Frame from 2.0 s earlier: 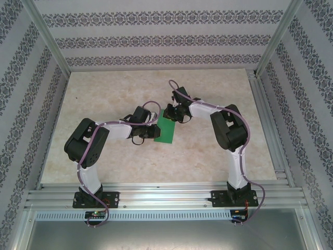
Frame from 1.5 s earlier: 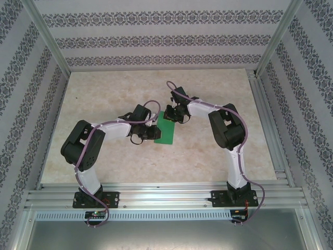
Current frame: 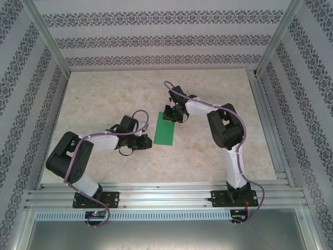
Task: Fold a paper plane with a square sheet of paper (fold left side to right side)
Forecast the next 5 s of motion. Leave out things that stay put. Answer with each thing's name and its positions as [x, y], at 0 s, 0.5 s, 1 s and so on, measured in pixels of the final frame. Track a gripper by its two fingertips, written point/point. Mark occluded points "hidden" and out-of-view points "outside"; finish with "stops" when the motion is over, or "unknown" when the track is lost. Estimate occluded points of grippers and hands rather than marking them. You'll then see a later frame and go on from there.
robot's left gripper: [152, 146]/[153, 146] [158, 134]/[159, 134] [157, 140]/[158, 139] [157, 140]/[158, 140] [157, 140]/[158, 140] [158, 140]/[158, 140] [158, 140]/[158, 140] [158, 140]/[158, 140] [158, 140]/[158, 140] [157, 137]/[158, 137] [159, 133]/[160, 133]
robot's right gripper: [165, 119]/[167, 120] [165, 119]/[166, 120] [164, 118]/[166, 119] [155, 121]/[155, 121] [155, 126]/[155, 126] [155, 125]/[155, 125] [155, 121]/[155, 121] [159, 112]/[160, 112] [165, 104]/[167, 104] [172, 110]/[174, 111] [164, 136]/[165, 137]

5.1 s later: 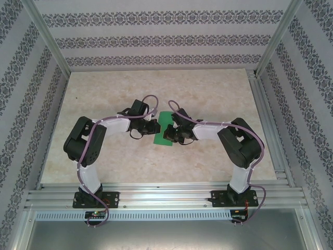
green folded paper: [165, 129] [164, 129] [165, 130] [166, 131] [168, 130] [169, 130] [169, 130] [167, 131] [162, 132] [158, 134] [155, 134]
robot's left gripper: [160, 132]/[160, 132] [162, 131]/[163, 131] [162, 129]/[163, 129] [163, 125]/[165, 124] [148, 112]/[153, 111] [151, 135]/[157, 134] [158, 138]/[161, 138] [156, 141]/[157, 141] [152, 142]/[152, 142] [151, 148]/[152, 148] [151, 148]/[151, 148]
robot's right gripper: [164, 138]/[165, 138] [163, 140]/[164, 140] [163, 140]/[164, 140] [163, 139]/[163, 140] [164, 140]/[168, 141] [179, 132]/[188, 136] [180, 131]/[188, 135] [177, 121]/[185, 124] [172, 125]/[177, 127] [162, 137]/[165, 139] [158, 148]/[160, 149]

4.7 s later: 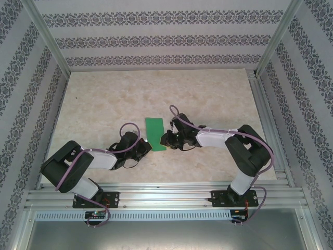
robot's left gripper: [151, 148]/[151, 148] [150, 148]/[152, 147] [141, 133]/[143, 131] [151, 137]/[152, 136] [150, 135]/[150, 135] [150, 132]/[150, 132] [147, 122]/[147, 121] [148, 117]/[148, 117] [142, 107]/[143, 107] [135, 127]/[140, 126] [138, 138]/[141, 137]
robot's right gripper: [161, 144]/[163, 145] [158, 148]/[160, 149] [159, 149]/[160, 149] [159, 149]/[160, 150] [159, 149]/[160, 150] [159, 149]/[161, 150] [159, 149]/[161, 150] [159, 149]/[161, 150] [157, 148]/[160, 149] [163, 128]/[171, 130] [160, 121]/[168, 123]

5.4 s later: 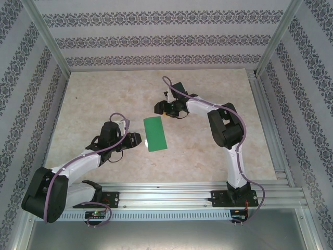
robot's left gripper: [138, 139]/[142, 138] [138, 139]/[143, 138] [138, 140]/[143, 138] [138, 141]/[143, 140] [142, 143]/[147, 142] [147, 144]/[155, 147] [156, 140]/[165, 147] [161, 141]/[167, 146] [163, 144]/[164, 144] [158, 142]/[159, 142] [155, 138]/[155, 139]
robot's right gripper: [155, 112]/[163, 115] [153, 116]/[160, 118] [155, 118]/[160, 119] [155, 122]/[160, 123] [157, 129]/[161, 130] [159, 135]/[161, 136] [160, 136]/[160, 137] [161, 137]/[161, 137] [160, 137]/[162, 138] [166, 128]/[173, 131] [164, 141]/[164, 141]

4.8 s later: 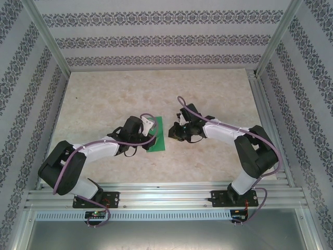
robot's left gripper: [156, 140]/[156, 140] [153, 139]/[153, 139] [151, 139]/[151, 139] [150, 135]/[150, 135] [150, 135]/[150, 135] [148, 136]/[148, 136] [148, 136]/[149, 137] [149, 136]/[150, 136] [149, 136]/[150, 136] stops
robot's right gripper: [169, 137]/[170, 137] [162, 145]/[162, 145] [161, 148]/[162, 148] [161, 148]/[162, 148] [161, 148]/[162, 148] [161, 148]/[162, 148] [161, 148]/[162, 148] [161, 148]/[162, 148] [161, 148]/[162, 148] [162, 143]/[164, 143] [160, 135]/[160, 135]

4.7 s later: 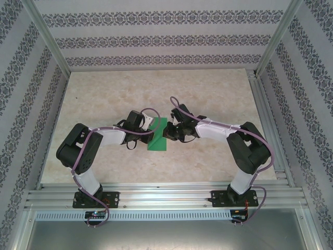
robot's left gripper: [152, 136]/[153, 136] [152, 136]/[153, 136] [152, 136]/[153, 136] [152, 136]/[153, 136] [151, 135]/[154, 136] [149, 129]/[152, 130] [155, 142]/[157, 142] [154, 144]/[156, 145] stops
robot's right gripper: [163, 137]/[164, 137] [158, 137]/[158, 137] [156, 134]/[156, 135] [158, 137]/[158, 138] [158, 138]/[158, 139] [158, 138]/[158, 139] [158, 138]/[158, 139] [158, 138]/[158, 139] [160, 137]/[161, 137] [158, 136]/[158, 136] [158, 141]/[158, 141]

